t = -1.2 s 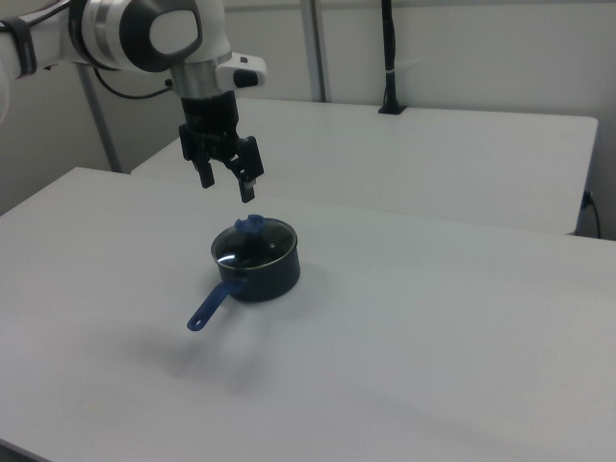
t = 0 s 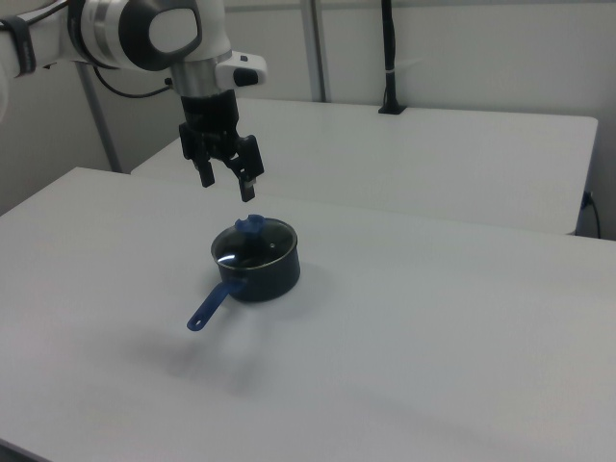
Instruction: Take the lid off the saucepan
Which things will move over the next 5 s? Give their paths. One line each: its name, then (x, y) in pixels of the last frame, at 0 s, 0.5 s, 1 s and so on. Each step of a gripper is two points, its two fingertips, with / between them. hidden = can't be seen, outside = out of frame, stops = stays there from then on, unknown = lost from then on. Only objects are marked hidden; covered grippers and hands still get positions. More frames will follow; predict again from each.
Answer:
glass lid with blue knob: (254, 242) (254, 242) (254, 242) (254, 242) (254, 242) (254, 242) (254, 242) (254, 242) (254, 242) (241, 232) (225, 219)
gripper: (249, 198)/(212, 186) (249, 199)/(212, 186) (248, 199)/(212, 186) (255, 200)/(218, 187) (271, 204)/(235, 190) (278, 204)/(247, 187) (267, 212)/(243, 193) (261, 237)/(239, 218) (262, 239)/(242, 220) (256, 236)/(242, 224) (255, 217)/(241, 205)

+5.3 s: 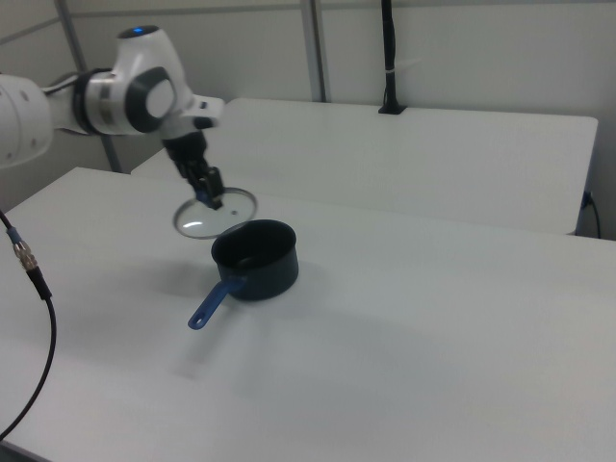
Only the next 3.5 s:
glass lid with blue knob: (216, 212) (142, 221) (123, 258) (117, 275) (119, 282) stops
gripper: (222, 208)/(207, 198) (144, 215)/(128, 207) (115, 255)/(100, 248) (121, 275)/(108, 268) (119, 282)/(107, 276) (131, 277)/(111, 267) (144, 223)/(119, 213) (216, 193)/(180, 182)

